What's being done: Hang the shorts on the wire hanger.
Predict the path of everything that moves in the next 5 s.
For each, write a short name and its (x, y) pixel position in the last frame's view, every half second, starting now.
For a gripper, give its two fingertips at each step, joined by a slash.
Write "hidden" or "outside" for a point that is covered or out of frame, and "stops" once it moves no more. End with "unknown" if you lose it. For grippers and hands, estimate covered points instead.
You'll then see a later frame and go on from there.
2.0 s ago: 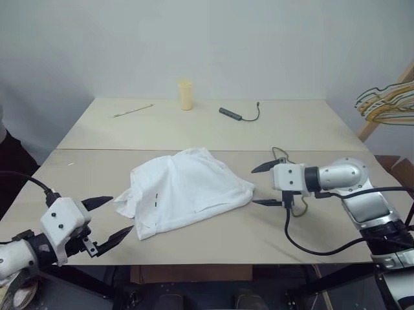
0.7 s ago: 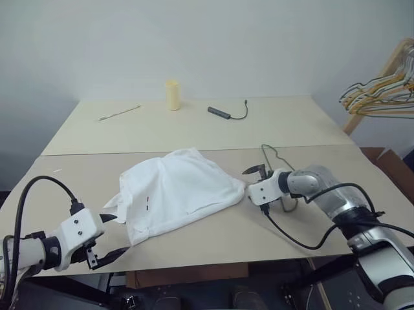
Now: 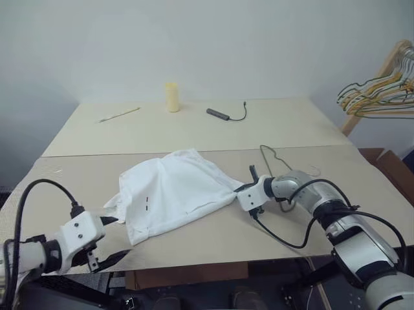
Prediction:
white shorts: (172, 194) (171, 194) (170, 192) (171, 193) (165, 179) (181, 36) (183, 172) (179, 194) (174, 207) (165, 212) (158, 216)
green wire hanger: (286, 174) (285, 173) (283, 173) (284, 172) (291, 176) (281, 170) (273, 168) (284, 173) (284, 173) (272, 169) (263, 166)
left gripper: (118, 219)/(131, 249) (143, 218)/(155, 243) (145, 223)/(151, 234) (135, 229)/(138, 232) (132, 155)/(134, 158) outside (127, 214)/(127, 218) (119, 253)/(120, 262) (117, 227)/(119, 260) (158, 195)/(163, 230) (173, 185)/(181, 220)
right gripper: (234, 191)/(235, 193) (233, 191)/(235, 194) (232, 192)/(234, 195) (235, 207)/(237, 209) (223, 163)/(224, 167) outside (230, 198)/(231, 201) (240, 212)/(244, 221) (257, 196)/(266, 223) (261, 185)/(266, 199) (256, 182)/(259, 189)

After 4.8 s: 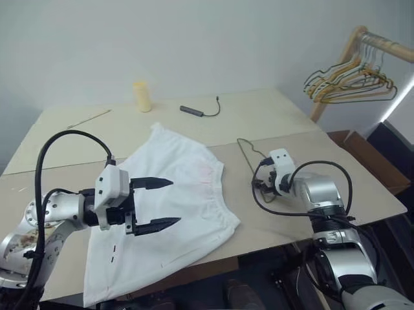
green wire hanger: (264, 166) (262, 166) (256, 162) (231, 137) (207, 113) (190, 109) (188, 119) (177, 114) (168, 103) (177, 100) (191, 94)
left gripper: (173, 183)/(181, 218) (172, 187)/(180, 222) (172, 184)/(180, 216) (176, 152)/(182, 172) (180, 120)/(184, 127) (175, 108)/(177, 110) (175, 112)/(177, 114) (158, 107)/(159, 109) (140, 98)/(142, 101) (149, 102)/(152, 106) (159, 125)/(165, 133)
right gripper: (259, 181)/(263, 190) (251, 183)/(254, 188) (245, 182)/(246, 184) (232, 167)/(233, 169) (220, 152)/(220, 155) (212, 150)/(211, 153) (213, 149)/(205, 160) (224, 161)/(218, 176) (224, 178)/(224, 189) (209, 177)/(208, 187) (214, 171)/(213, 178)

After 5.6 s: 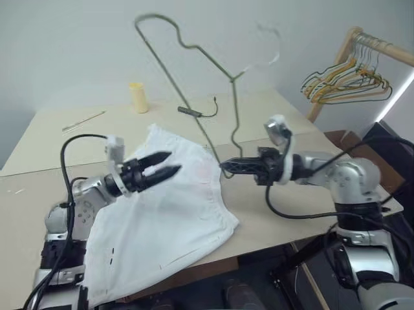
white shorts: (157, 216) (159, 215) (160, 214) (160, 214) (162, 212) (167, 209) (171, 205) (167, 204) (162, 206) (158, 209) (157, 210)
green wire hanger: (208, 86) (238, 141) (260, 180) (262, 192) (249, 181) (238, 169) (230, 159) (219, 152) (202, 146) (192, 151) (188, 152)
left gripper: (172, 152)/(182, 166) (170, 178)/(181, 198) (172, 188)/(181, 212) (173, 192)/(181, 219) (173, 194)/(182, 221) (172, 196)/(182, 222) (168, 176)/(179, 203) (159, 126)/(172, 153) (158, 107)/(161, 139) (167, 127)/(164, 155) (168, 143)/(170, 156)
right gripper: (219, 164)/(219, 167) (253, 195)/(253, 198) (277, 220)/(277, 224) (282, 228)/(282, 231) (270, 216)/(270, 219) (260, 205)/(260, 207) (254, 195)/(255, 197) (249, 186)/(250, 188) (243, 176)/(243, 178) (236, 177)/(237, 179) (234, 177)/(234, 180)

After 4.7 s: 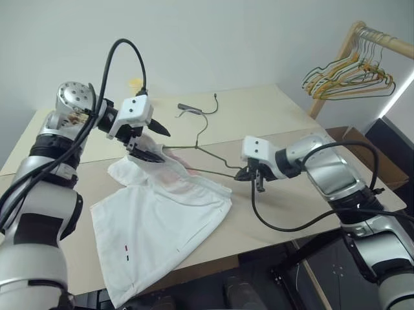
white shorts: (157, 210) (156, 210) (153, 210) (147, 211) (149, 211) (157, 210) (163, 209) (170, 205) (181, 192) (186, 182) (188, 185)
green wire hanger: (188, 153) (187, 151) (181, 147) (173, 139) (172, 140) (167, 145) (165, 148) (168, 147) (172, 141) (177, 135) (179, 139)
left gripper: (171, 136)/(165, 161) (166, 143)/(168, 154) (160, 141)/(163, 149) (151, 136)/(155, 143) (149, 137)/(153, 145) (143, 142)/(147, 151) (141, 146)/(145, 154) (143, 145)/(146, 153) (147, 139)/(150, 147) (152, 134)/(156, 142) (155, 138)/(158, 146)
right gripper: (234, 177)/(234, 180) (234, 172)/(233, 179) (237, 165)/(232, 180) (245, 177)/(234, 189) (221, 188)/(212, 194) (225, 181)/(223, 185) (231, 176)/(232, 177) (235, 166)/(236, 168) (233, 145)/(233, 148) (224, 137)/(222, 142) (222, 140)/(218, 149)

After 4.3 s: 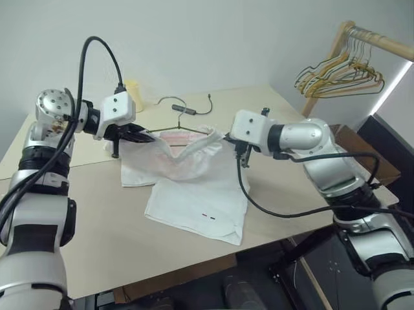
white shorts: (186, 181) (187, 184) (188, 187) (190, 190) (196, 185) (203, 181) (221, 181) (291, 168) (346, 165) (350, 165) (354, 166)
green wire hanger: (176, 133) (178, 138) (180, 142) (182, 146) (197, 137) (212, 129) (264, 130) (365, 126) hidden hidden hidden
left gripper: (151, 132)/(155, 140) (154, 137)/(158, 145) (156, 141)/(160, 149) (158, 144)/(162, 152) (156, 121)/(164, 140) (154, 97)/(165, 127) (162, 104)/(173, 130) (175, 112)/(186, 136) (175, 111)/(188, 136) (176, 113)/(188, 138) (176, 115)/(188, 141)
right gripper: (224, 136)/(223, 139) (222, 139)/(220, 146) (220, 142)/(216, 154) (218, 146)/(212, 161) (229, 147)/(225, 157) (239, 148)/(238, 152) (267, 150)/(267, 154) (323, 143)/(322, 147) (365, 106)/(364, 109) outside outside

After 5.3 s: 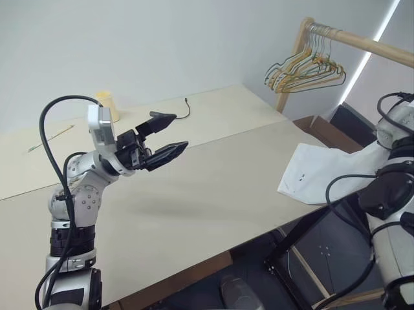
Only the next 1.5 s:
white shorts: (356, 166) (358, 166) (359, 167) (362, 173)
left gripper: (177, 116)/(188, 142) (177, 116)/(188, 142) (167, 121)/(180, 147) (146, 136)/(162, 159)

